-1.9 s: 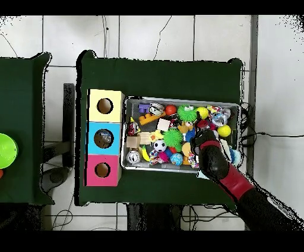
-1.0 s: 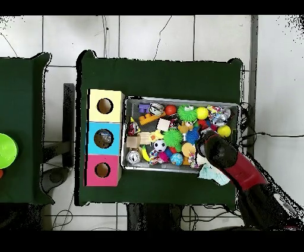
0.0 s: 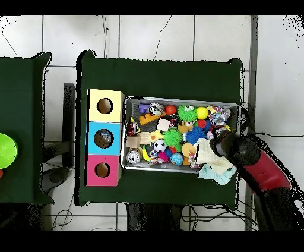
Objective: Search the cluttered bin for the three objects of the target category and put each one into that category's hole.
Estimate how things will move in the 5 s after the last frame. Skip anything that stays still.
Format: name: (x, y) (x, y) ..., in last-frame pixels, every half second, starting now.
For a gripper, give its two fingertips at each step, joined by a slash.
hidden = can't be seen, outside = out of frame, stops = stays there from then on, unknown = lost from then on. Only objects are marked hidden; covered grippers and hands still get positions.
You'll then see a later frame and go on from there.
cream knitted cloth: (214, 155) (215, 154) (215, 154) (214, 154) (210, 152) (210, 152) (210, 151) (210, 151) (210, 151) (209, 149) (203, 149)
gripper: (215, 130)/(219, 138) (225, 126)/(229, 134) (251, 127)/(254, 135) (258, 139)/(259, 147) (235, 139)/(236, 147) (228, 138)/(229, 146) (231, 141)/(231, 149) (229, 140)/(229, 147) (229, 138)/(229, 145) (231, 134)/(231, 140) (222, 131)/(221, 137)

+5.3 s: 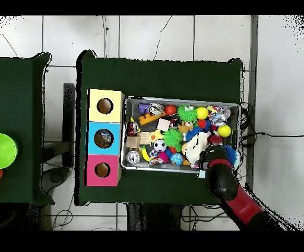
cream knitted cloth: (199, 148) (194, 148) (192, 148) (194, 149) (198, 149) stops
gripper: (212, 129)/(212, 136) (202, 131)/(202, 138) (201, 128)/(201, 135) (206, 129)/(206, 135) (219, 132)/(218, 139) (222, 133)/(221, 140) (221, 130)/(221, 136) (222, 128)/(222, 133) (222, 126)/(221, 131) (220, 122)/(220, 127) (217, 120)/(216, 125)

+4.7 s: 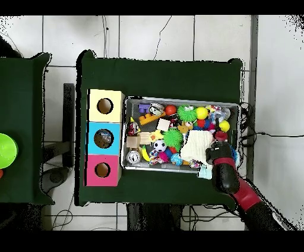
gripper: (217, 121)/(217, 126) (219, 119)/(218, 125) (219, 119)/(218, 124) (217, 116)/(216, 121) (216, 115)/(215, 120) (217, 113)/(216, 118) (217, 112)/(216, 117) (217, 112)/(215, 117) (215, 111)/(216, 116) stops

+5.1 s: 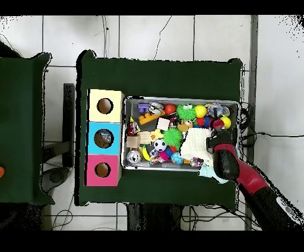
crushed silver can: (224, 112) (224, 112) (224, 112) (225, 112) (228, 111) (231, 111) stops
gripper: (216, 111)/(218, 116) (217, 112)/(219, 116) (217, 112)/(220, 116) (221, 112)/(223, 114) (219, 108)/(224, 110) (227, 104)/(227, 104) (228, 105)/(228, 105) (230, 108)/(230, 108) (225, 119)/(225, 119) (227, 117)/(227, 117) (220, 112)/(220, 112)

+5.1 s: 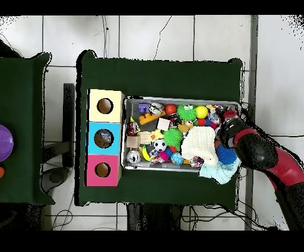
gripper: (219, 111)/(219, 111) (211, 108)/(211, 108) (208, 112)/(208, 112) (210, 119)/(210, 119) (208, 121)/(208, 121) (221, 129)/(221, 129) (253, 146)/(253, 146) (255, 137)/(255, 137) (238, 124)/(238, 124) (227, 119)/(227, 119) (230, 120)/(230, 120)

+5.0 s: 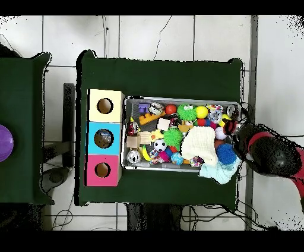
gripper: (230, 120)/(230, 120) (250, 121)/(251, 121) (250, 118)/(260, 119) (236, 113)/(246, 114) (219, 114)/(229, 114) (205, 115)/(215, 113) (206, 116)/(216, 114) (216, 118)/(225, 117) (216, 117)/(225, 115) (221, 116)/(231, 115) (235, 117)/(245, 117)

